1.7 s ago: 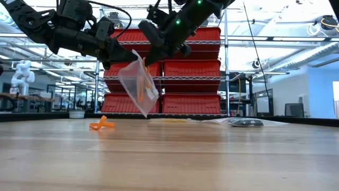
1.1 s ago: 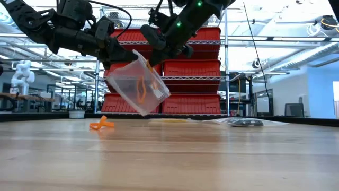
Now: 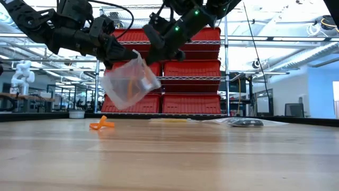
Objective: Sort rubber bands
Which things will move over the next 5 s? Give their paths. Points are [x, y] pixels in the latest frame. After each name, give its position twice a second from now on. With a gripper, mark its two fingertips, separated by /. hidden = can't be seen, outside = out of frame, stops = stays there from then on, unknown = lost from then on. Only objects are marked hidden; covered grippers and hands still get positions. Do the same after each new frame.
clear zip bag for orange bands: [131, 82] [137, 82] [141, 80] [144, 77] [161, 82] [159, 84] [158, 87] stops
orange rubber band: [102, 124] [102, 124] [102, 124] [102, 124] [102, 124] [103, 124] [104, 124] [110, 124] [142, 115] [175, 77] [168, 53]
orange rubber band: [146, 72] [148, 67] [152, 65] [160, 76] [168, 82] [166, 89] [163, 95] [161, 100] stops
orange rubber band: [132, 89] [143, 89] [151, 89] [152, 90] [173, 95] [169, 100] [165, 105] [161, 108] stops
robot's left gripper: [137, 57]/[137, 57] [138, 56]/[138, 56] [138, 55]/[138, 55] [141, 50]/[141, 50] [150, 53]/[150, 53] [144, 64]/[144, 64] [143, 61]/[143, 61] stops
robot's right gripper: [144, 65]/[144, 65] [139, 62]/[143, 63] [149, 60]/[154, 61] [164, 69]/[169, 71] [169, 55]/[173, 57] [155, 58]/[158, 64] [107, 106]/[114, 109] [98, 131]/[107, 129] [154, 126]/[154, 126] [176, 69]/[176, 69] [170, 51]/[170, 51]

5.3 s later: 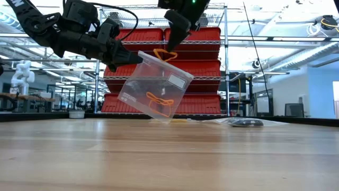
clear zip bag for orange bands: [156, 87] [153, 87] [154, 87] [152, 87] [156, 86] [155, 88] [149, 93] [139, 97] [129, 101] [120, 114] [123, 124]
orange rubber band: [165, 55] [162, 63] [162, 60] [160, 64] [158, 67] [156, 80] [151, 99] [135, 106] [120, 113] [109, 123] [123, 125]
orange rubber band: [160, 99] [155, 101] [156, 101] [155, 101] [159, 100] [157, 102] [148, 107] [132, 111] [116, 116] [106, 124] [117, 125]
orange rubber band: [160, 108] [154, 109] [156, 109] [154, 109] [160, 107] [160, 108] [152, 110] [134, 114] [117, 119] [107, 124] [119, 126]
robot's left gripper: [143, 61]/[143, 61] [143, 61]/[143, 61] [143, 61]/[143, 61] [143, 61]/[143, 61] [143, 61]/[143, 61] [143, 62]/[143, 61] [141, 66]/[141, 66] [138, 62]/[138, 62] [132, 53]/[132, 53] [140, 102]/[139, 102] [158, 93]/[156, 90]
robot's right gripper: [168, 51]/[168, 51] [163, 63]/[163, 63] [162, 59]/[162, 59] [161, 67]/[161, 67] [154, 67]/[157, 67] [164, 59]/[168, 59] [208, 74]/[208, 73] [213, 90]/[213, 90] [214, 89]/[214, 89] [220, 97]/[220, 97] [187, 94]/[191, 98]

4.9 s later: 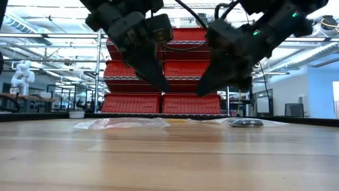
clear zip bag for orange bands: [123, 124] [123, 124] [132, 120] [143, 111] [153, 96] [155, 92] [156, 89] [152, 90] [155, 86] stops
orange rubber band: [123, 125] [123, 125] [124, 124] [130, 117] [143, 102] [145, 98] [147, 95] [145, 97] [148, 93] stops
orange rubber band: [117, 125] [117, 125] [117, 125] [121, 121] [132, 110] [134, 107] [136, 105] [131, 105] [134, 101] stops
orange rubber band: [119, 126] [119, 126] [119, 126] [125, 122] [137, 113] [139, 110] [141, 108] [140, 109] [144, 107] stops
robot's left gripper: [165, 94]/[164, 91] [137, 87]/[137, 87] [125, 68]/[125, 68] [117, 80]/[117, 79] [125, 63]/[123, 54] [134, 71]/[133, 63] [135, 63]/[135, 62] [134, 62]/[134, 62] [137, 54]/[137, 54] stops
robot's right gripper: [198, 92]/[200, 95] [162, 108]/[171, 114] [146, 121]/[153, 123] [154, 93]/[155, 93] [157, 63]/[158, 63] [156, 62]/[156, 62] [156, 62]/[156, 62] [147, 34]/[148, 37] [141, 37]/[144, 43] [138, 39]/[140, 44] [130, 47]/[132, 49]

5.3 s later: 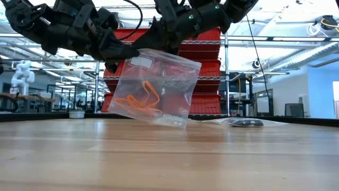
clear zip bag for orange bands: [156, 88] [150, 90] [150, 89] [149, 92] [151, 97] [147, 117] [146, 125] [146, 125] [135, 124] [114, 124] [109, 123]
orange rubber band: [149, 94] [141, 95] [141, 95] [141, 100] [147, 104] [145, 120] [144, 126] [144, 126] [132, 125] [113, 125] [108, 125]
orange rubber band: [134, 102] [126, 100] [126, 100] [127, 105] [130, 110] [130, 122] [130, 126] [130, 126] [119, 125] [100, 125] [96, 125]
orange rubber band: [145, 109] [136, 108] [136, 108] [135, 111] [139, 114] [136, 124] [135, 127] [135, 127] [124, 126] [105, 126] [101, 126]
robot's left gripper: [138, 56]/[138, 56] [139, 55]/[139, 55] [139, 55]/[139, 55] [138, 59]/[138, 59] [136, 70]/[136, 70] [133, 82]/[133, 80] [126, 93]/[126, 91] [131, 122]/[131, 122] [122, 129]/[122, 129] [106, 102]/[106, 102] [118, 126]/[118, 126]
robot's right gripper: [133, 48]/[133, 49] [148, 56]/[148, 56] [170, 66]/[170, 66] [188, 79]/[188, 79] [195, 78]/[195, 79] [207, 78]/[207, 79] [217, 107]/[217, 107] [203, 104]/[203, 104] [185, 93]/[185, 93] [174, 114]/[174, 114] [173, 124]/[173, 124]

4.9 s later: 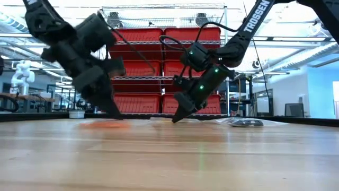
clear zip bag for orange bands: [114, 124] [89, 123] [86, 124] [86, 124] [87, 123] [89, 123] stops
orange rubber band: [113, 125] [89, 124] stops
orange rubber band: [101, 125] [78, 124] stops
orange rubber band: [105, 126] [82, 125] stops
zip bag with black bands: [245, 122] [245, 122] [245, 122] [245, 122] [245, 122] [245, 122] [245, 122] [248, 122] [257, 124] stops
robot's left gripper: [122, 117]/[122, 117] [99, 124]/[99, 124] [98, 116]/[98, 116] [102, 120]/[102, 120] [109, 120]/[109, 120] [108, 122]/[108, 122] [113, 112]/[113, 112] [127, 88]/[127, 88] [130, 84]/[130, 84] [131, 83]/[131, 83] [121, 55]/[121, 55]
robot's right gripper: [173, 123]/[173, 123] [177, 133]/[177, 133] [180, 142]/[180, 142] [178, 117]/[178, 117] [176, 129]/[176, 129] [183, 129]/[183, 129] [179, 100]/[179, 100] [252, 121]/[252, 121] [269, 128]/[269, 128] [264, 113]/[264, 113] [264, 79]/[264, 79]

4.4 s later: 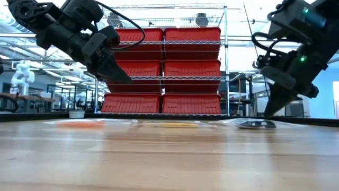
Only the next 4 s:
robot's left gripper: [131, 83]/[131, 83] [127, 62]/[127, 62] [94, 27]/[94, 27] [95, 35]/[95, 35] [93, 39]/[93, 39] [94, 41]/[94, 41] [93, 45]/[93, 45] [93, 53]/[93, 53] [93, 53]/[93, 53]
robot's right gripper: [265, 117]/[265, 117] [261, 88]/[261, 88] [273, 53]/[273, 53] [266, 31]/[266, 31] [266, 49]/[266, 49] [261, 50]/[261, 50] [259, 46]/[259, 46] [258, 56]/[258, 56] [257, 58]/[257, 58]

